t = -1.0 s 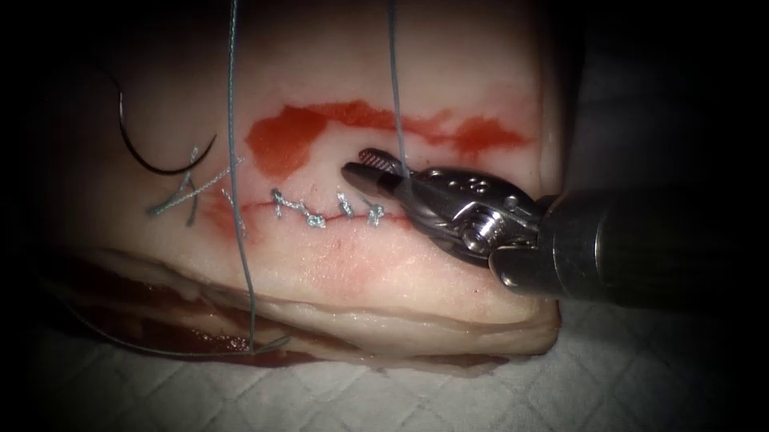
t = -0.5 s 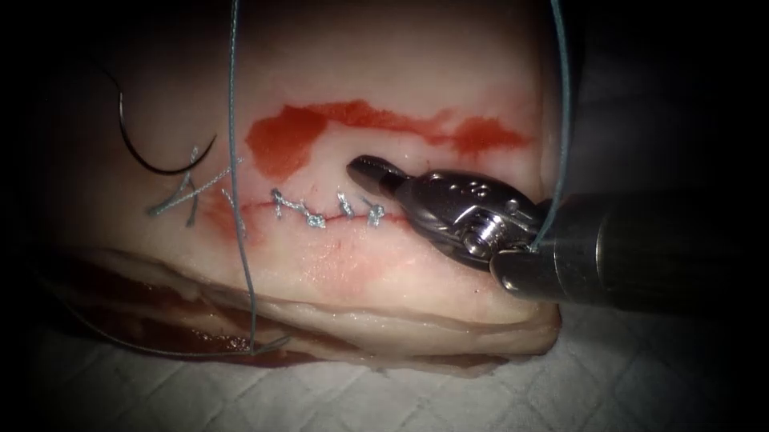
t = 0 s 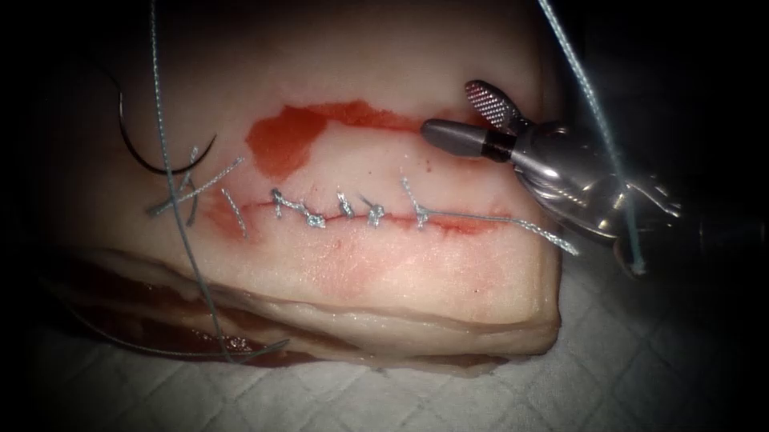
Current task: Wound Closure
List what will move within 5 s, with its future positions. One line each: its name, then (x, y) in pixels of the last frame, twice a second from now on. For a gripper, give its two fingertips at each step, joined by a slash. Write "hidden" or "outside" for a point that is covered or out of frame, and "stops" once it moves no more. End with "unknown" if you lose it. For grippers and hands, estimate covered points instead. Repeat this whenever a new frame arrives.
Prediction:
long blue suture thread: (180, 216) (240, 192) (249, 192) (270, 192) (270, 192) (280, 187) (302, 181) (309, 178) (311, 175) (303, 174) (292, 174)
short blue suture tail: (503, 222) (503, 222) (503, 222) (503, 222) (503, 222) (503, 222) (503, 222) (504, 217) (505, 211) (491, 176) (475, 143)
left gripper: outside outside (237, 48)/(233, 53) (284, 55)/(279, 61) (442, 117)/(435, 124) (481, 110)/(457, 206) (512, 142)/(484, 251) (530, 173)/(510, 243) (542, 200)/(534, 225) (530, 171)/(526, 178) (509, 130)/(505, 137)
right gripper: (422, 128)/(470, 83) (576, 145)/(613, 109) (557, 145)/(597, 112) (541, 151)/(581, 117) (556, 149)/(594, 115) (587, 139)/(624, 106) (592, 137)/(630, 104) (588, 139)/(627, 106) (584, 141)/(625, 108) (570, 156)/(613, 123) (527, 199)/(575, 162)

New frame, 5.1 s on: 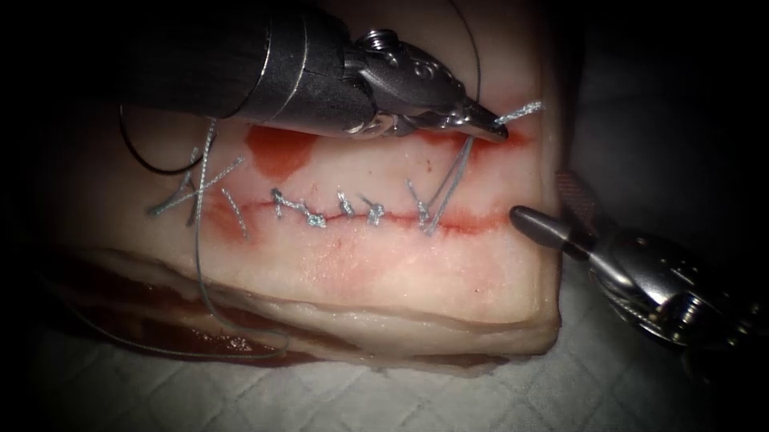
long blue suture thread: (291, 174) (295, 177) (296, 178) (296, 178) (296, 178) (296, 178) (295, 177) (289, 171) (269, 168) (288, 163) (329, 197)
short blue suture tail: (473, 143) (480, 154) (482, 154) (482, 152) (482, 152) (482, 152) (483, 149) (479, 131) (422, 133) (408, 30) (352, 55)
left gripper: (507, 130)/(503, 137) (515, 143)/(510, 149) (518, 146)/(513, 152) (517, 145)/(512, 151) (517, 146)/(512, 152) (518, 147)/(513, 153) (516, 145)/(512, 151) (510, 124)/(505, 131) (457, 131)/(452, 138) outside outside
right gripper: (512, 214)/(561, 174) (437, 217)/(487, 173) (389, 186)/(440, 152) (366, 168)/(415, 137) (363, 164)/(410, 134) (368, 160)/(406, 134) (390, 145)/(404, 136) (422, 142)/(466, 128) (480, 162)/(526, 141) (495, 168)/(539, 146) (495, 169)/(540, 148)

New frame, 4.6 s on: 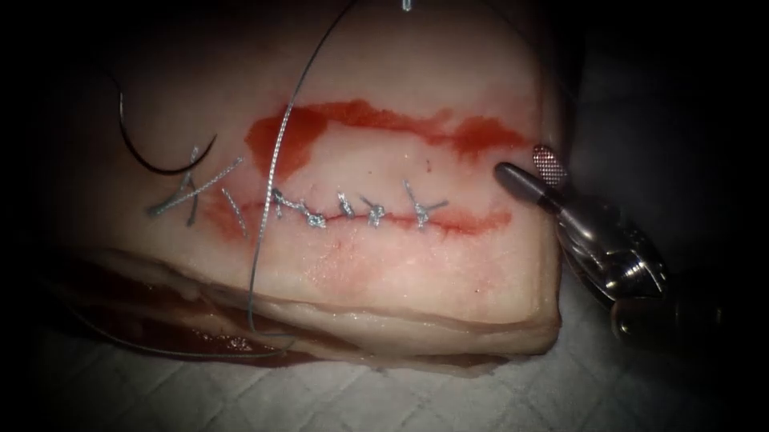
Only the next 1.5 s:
long blue suture thread: (294, 162) (338, 206) (382, 250) (408, 276)
short blue suture tail: (407, 4) (338, 68) (270, 132) (228, 170)

